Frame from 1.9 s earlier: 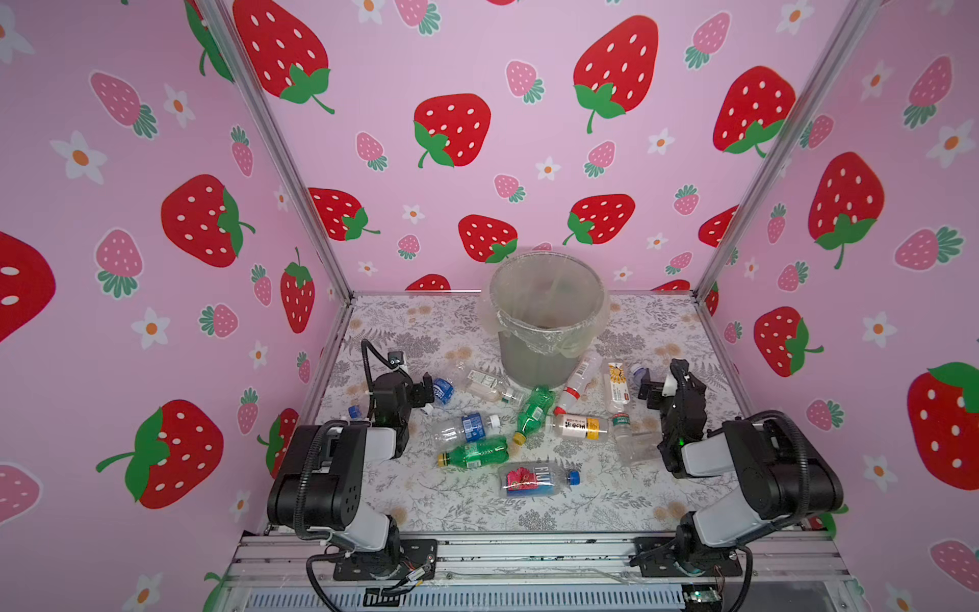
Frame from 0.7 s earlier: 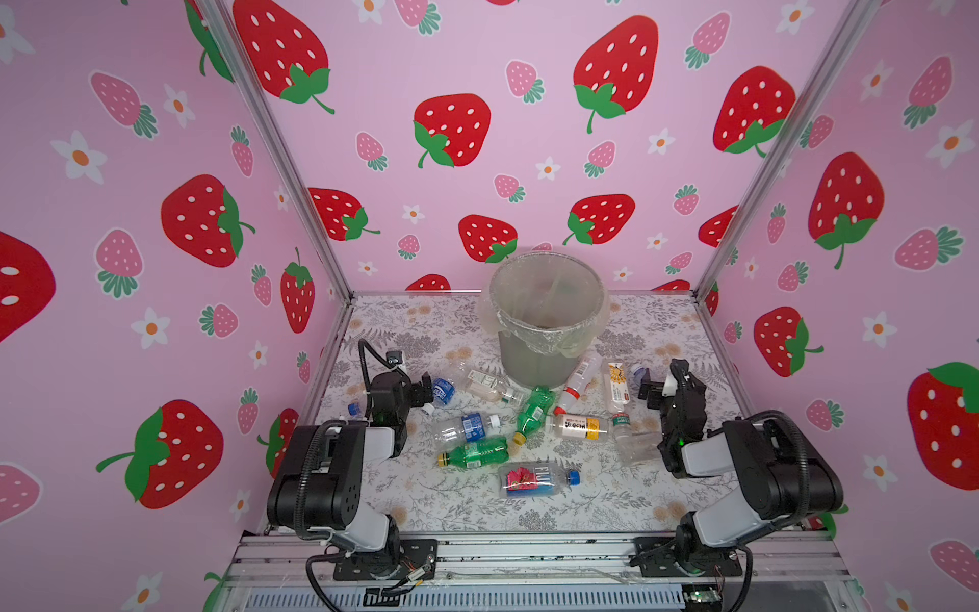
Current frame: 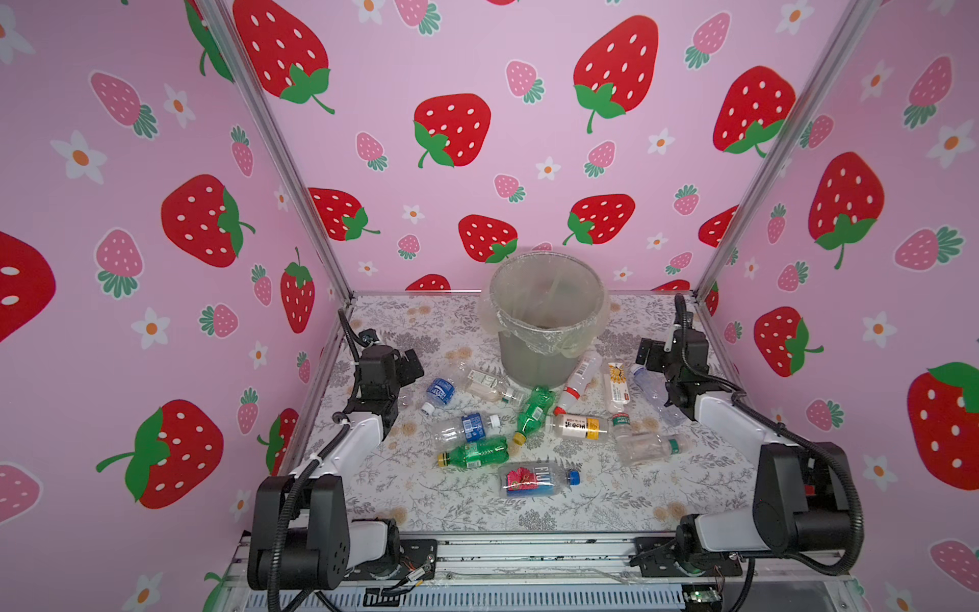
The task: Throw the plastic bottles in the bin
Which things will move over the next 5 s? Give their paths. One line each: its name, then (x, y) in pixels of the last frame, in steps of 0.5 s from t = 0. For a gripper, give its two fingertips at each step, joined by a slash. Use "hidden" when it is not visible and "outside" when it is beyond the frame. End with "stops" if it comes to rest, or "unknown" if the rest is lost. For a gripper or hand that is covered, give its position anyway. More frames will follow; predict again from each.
square clear bottle with orange label: (616, 392) (617, 392) (617, 392) (618, 392) (627, 379) (643, 364) (655, 356) (664, 363) (661, 356) (611, 293) (544, 303)
robot's left gripper: (376, 367)/(411, 353) (432, 369)/(467, 359) (437, 374)/(473, 365) (434, 358)/(473, 354) (436, 367)/(474, 362) (443, 371)/(479, 364) (444, 395)/(478, 383) (445, 403)/(478, 390) stops
robot's right gripper: (647, 338)/(685, 347) (614, 366)/(649, 370) (605, 383)/(637, 386) (605, 389)/(627, 391) (616, 371)/(636, 373) (632, 355)/(654, 357) (642, 351)/(664, 351) (650, 363)/(672, 359) (650, 369)/(670, 364) (597, 280)/(618, 276) (570, 263)/(606, 260)

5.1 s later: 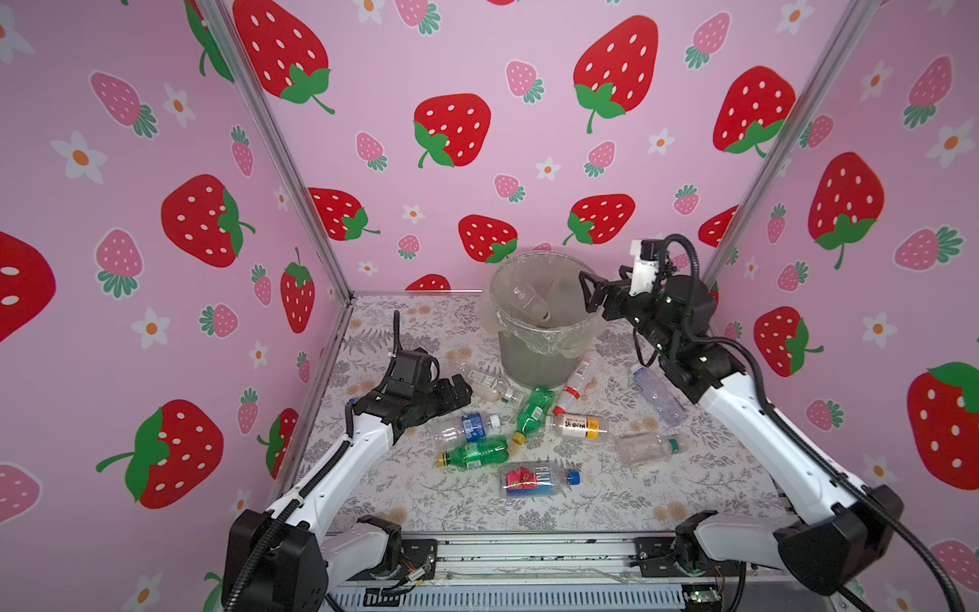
blue-capped bottle with red flower label: (537, 479) (537, 479) (537, 479) (537, 479) (537, 479) (537, 479) (537, 479) (537, 479) (537, 476) (537, 472) (545, 453)
robot's left gripper: (438, 405)/(470, 390) (438, 410)/(471, 395) (435, 414)/(469, 401) (450, 418)/(486, 413) (480, 428)/(515, 441) (508, 453)/(539, 482) (511, 458)/(538, 493) (513, 464)/(536, 500) (513, 469)/(532, 499) (517, 472)/(531, 492) (530, 455)/(546, 474)
robot's right gripper: (585, 271)/(622, 268) (609, 332)/(647, 332) (612, 358)/(649, 360) (612, 365)/(647, 371) (613, 370)/(647, 377) (622, 370)/(656, 378) (625, 373)/(660, 381) stops

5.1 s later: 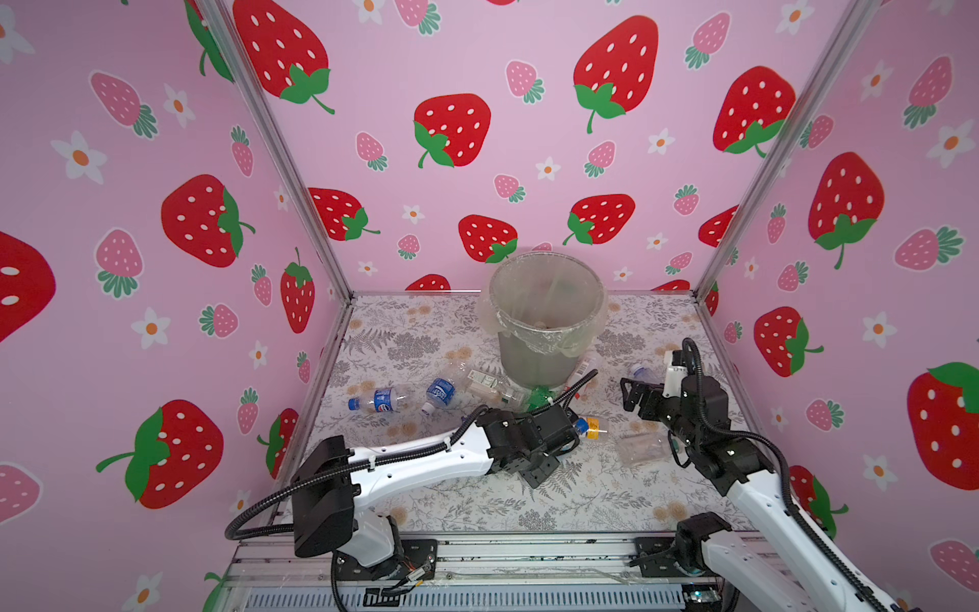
blue-capped bottle with red flower label: (548, 448) (549, 425) (548, 409) (522, 377) (486, 366) (480, 358) (519, 299) hidden hidden hidden hidden
robot's left gripper: (531, 450)/(547, 469) (528, 433)/(546, 450) (524, 419)/(543, 434) (506, 388)/(527, 398) (478, 379)/(498, 385) (472, 378)/(491, 383) (507, 315)/(531, 320) (509, 284)/(553, 289) (453, 307)/(499, 308) (436, 350)/(477, 349) (432, 358)/(472, 356)
robot's right gripper: (624, 378)/(659, 385) (626, 379)/(660, 386) (628, 378)/(663, 386) (627, 379)/(662, 387) (624, 379)/(659, 388) (623, 380)/(658, 388) (623, 378)/(658, 386) (627, 376)/(663, 384) (631, 369)/(667, 378) (642, 367)/(680, 378) (650, 372)/(692, 383)

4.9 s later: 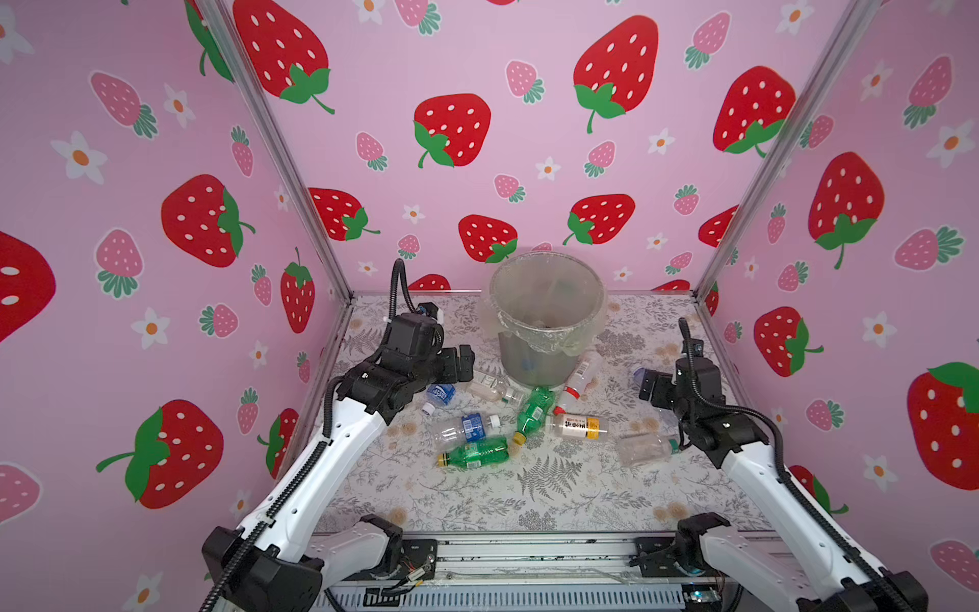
clear bluish bottle with white cap: (658, 395) (658, 395) (658, 395) (658, 395) (658, 395) (658, 395) (656, 395) (656, 394) (660, 380) (667, 364) (675, 360)
robot's right gripper: (649, 371)/(690, 382) (642, 383)/(683, 390) (640, 382)/(680, 386) (642, 386)/(681, 389) (651, 379)/(689, 383) (643, 385)/(678, 388) (645, 389)/(672, 391) (648, 391)/(666, 392) (650, 380)/(669, 383) (658, 360)/(677, 365) (664, 357)/(681, 361)

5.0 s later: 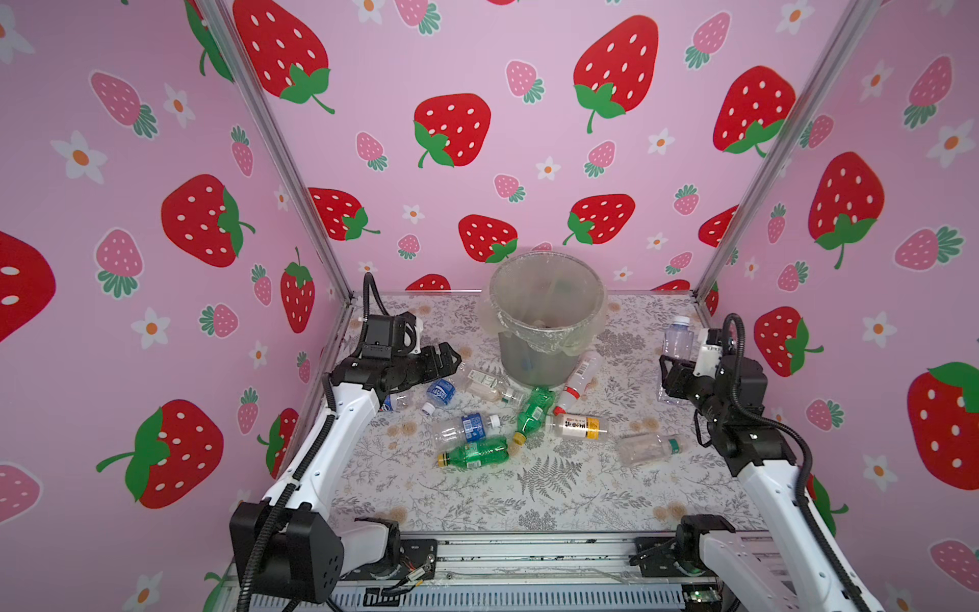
clear bluish bottle with white cap: (675, 360) (670, 375) (649, 346) (628, 318) (598, 314) (564, 317) (545, 319) stops
robot's left gripper: (427, 371)/(460, 359) (426, 369)/(459, 358) (424, 368)/(458, 358) (424, 369)/(458, 358) (420, 369)/(454, 358) (417, 369)/(450, 357) (417, 369)/(450, 357) (416, 367)/(450, 357) (425, 380)/(460, 372) (441, 399)/(479, 404) (465, 415)/(501, 432)
robot's right gripper: (664, 357)/(681, 361) (659, 372)/(674, 375) (657, 374)/(671, 375) (632, 334)/(646, 333) (561, 252)/(595, 251) (617, 298)/(656, 296) (611, 344)/(649, 344) (611, 360)/(648, 360) (610, 365)/(646, 365) (612, 371)/(649, 371) (615, 375)/(651, 375)

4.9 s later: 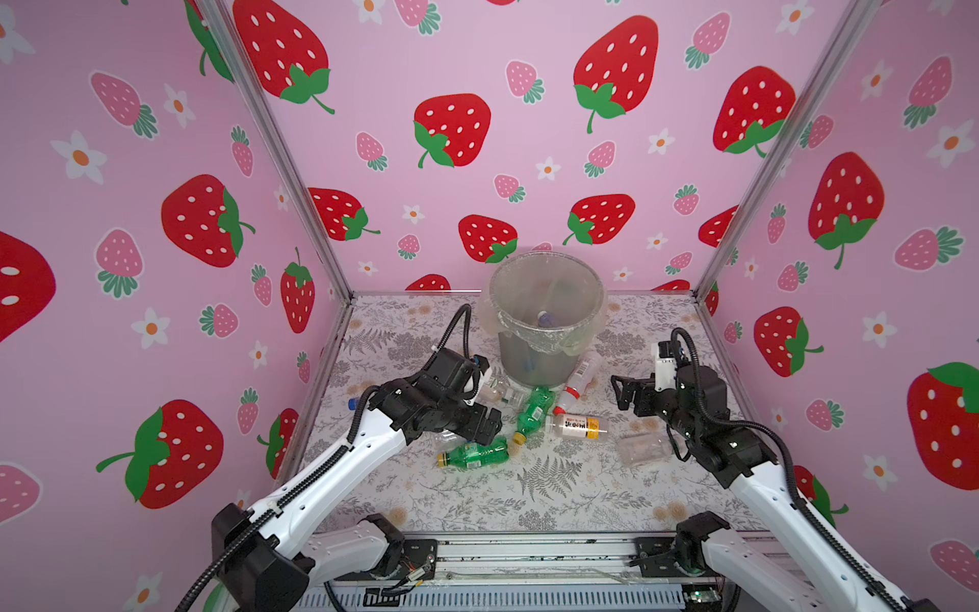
green bottle with yellow cap: (476, 453) (476, 453) (476, 453) (476, 456) (476, 459) (479, 470) (485, 474) (488, 471) (490, 462) (493, 454) (482, 433)
robot's left gripper: (463, 412)/(499, 427) (470, 422)/(504, 444) (469, 435)/(502, 460) (472, 442)/(502, 466) (472, 445)/(500, 466) (475, 454)/(503, 473) (480, 460)/(503, 476) (483, 459)/(503, 473) (488, 451)/(508, 464) (491, 438)/(511, 450) (477, 419)/(498, 427)

